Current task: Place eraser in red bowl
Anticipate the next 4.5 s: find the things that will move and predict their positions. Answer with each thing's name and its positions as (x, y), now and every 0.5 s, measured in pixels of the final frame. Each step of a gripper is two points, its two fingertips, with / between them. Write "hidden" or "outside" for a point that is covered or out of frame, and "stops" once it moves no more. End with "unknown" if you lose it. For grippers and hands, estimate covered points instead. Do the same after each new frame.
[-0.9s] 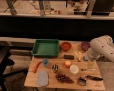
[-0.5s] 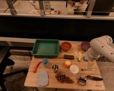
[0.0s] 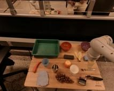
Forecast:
robot's right gripper: (89, 67)/(86, 54) (89, 67)/(86, 54) (89, 67)/(86, 54) (90, 71)/(87, 58) (90, 76)/(87, 62) (90, 80)/(86, 66) (89, 82)/(85, 68) (89, 86)/(85, 71) (89, 88)/(85, 74) (90, 90)/(85, 75)

